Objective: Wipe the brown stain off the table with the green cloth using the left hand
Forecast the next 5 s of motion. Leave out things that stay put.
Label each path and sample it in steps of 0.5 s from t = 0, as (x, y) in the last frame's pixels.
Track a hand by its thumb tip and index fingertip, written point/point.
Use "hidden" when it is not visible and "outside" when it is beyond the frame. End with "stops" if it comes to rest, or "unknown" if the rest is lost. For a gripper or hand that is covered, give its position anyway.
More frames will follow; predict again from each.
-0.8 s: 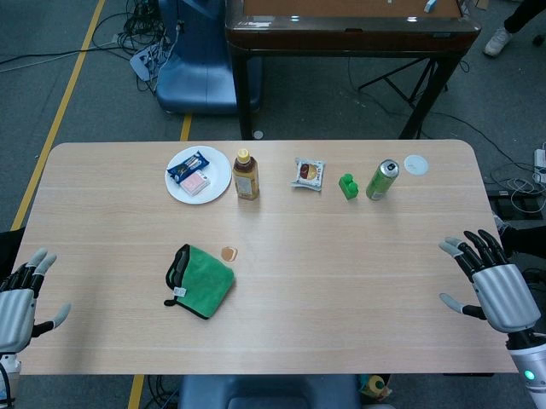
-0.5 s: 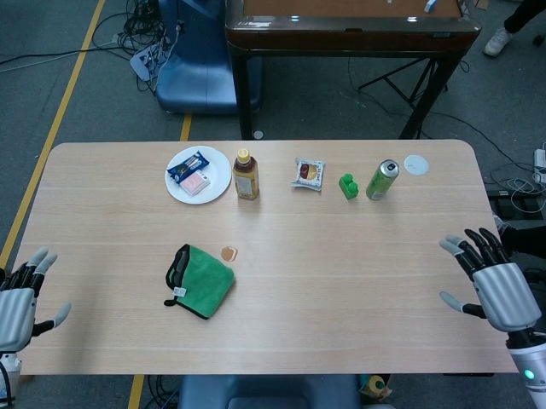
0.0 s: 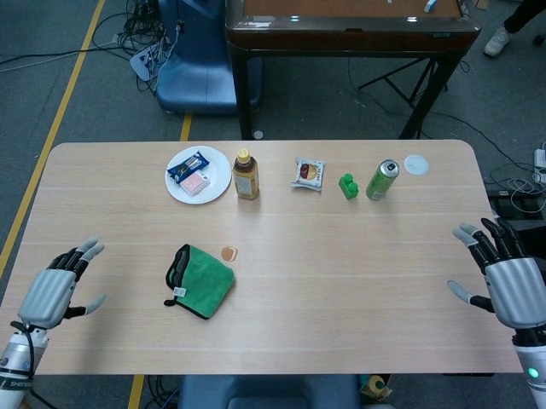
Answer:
green cloth: (200, 280) (200, 280) (200, 280) (199, 283) (206, 266) (222, 250) (231, 253) (232, 263) (231, 270) (234, 256) (231, 246)
left robot hand: (105, 296)/(103, 245) (163, 292)/(183, 248) (186, 288)/(211, 250) (193, 285)/(211, 259) (198, 267)/(202, 249) (213, 254)/(213, 238) (222, 261)/(226, 247) (223, 277)/(231, 263) (220, 289)/(228, 272) (225, 279)/(231, 260) (222, 271)/(228, 251)
right robot hand: (449, 282)/(453, 231) (453, 285)/(458, 233) (458, 288)/(464, 236) (460, 289)/(466, 237) (460, 289)/(466, 238) (462, 290)/(468, 239) stops

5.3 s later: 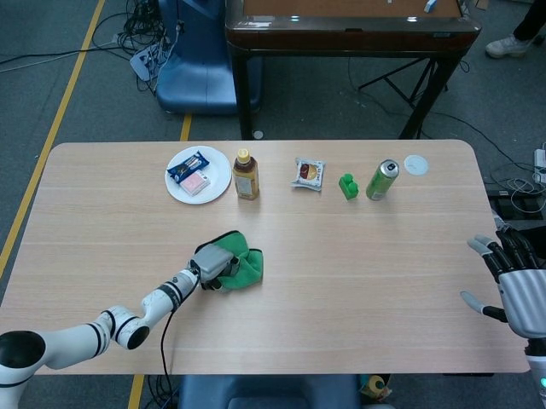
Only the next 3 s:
green cloth: (234, 262) (224, 279) (189, 287) (182, 293) (179, 297) stops
left robot hand: (226, 290)/(235, 269) (210, 294)/(218, 282) (177, 298)/(180, 275) (170, 300)/(180, 270) (173, 286)/(187, 235) (140, 278)/(142, 225) (92, 293)/(80, 240)
right robot hand: (462, 293)/(467, 242) (459, 292)/(465, 242) (450, 291)/(454, 239) (452, 291)/(456, 240) (455, 292)/(460, 240) (456, 293)/(459, 242) (441, 297)/(439, 247)

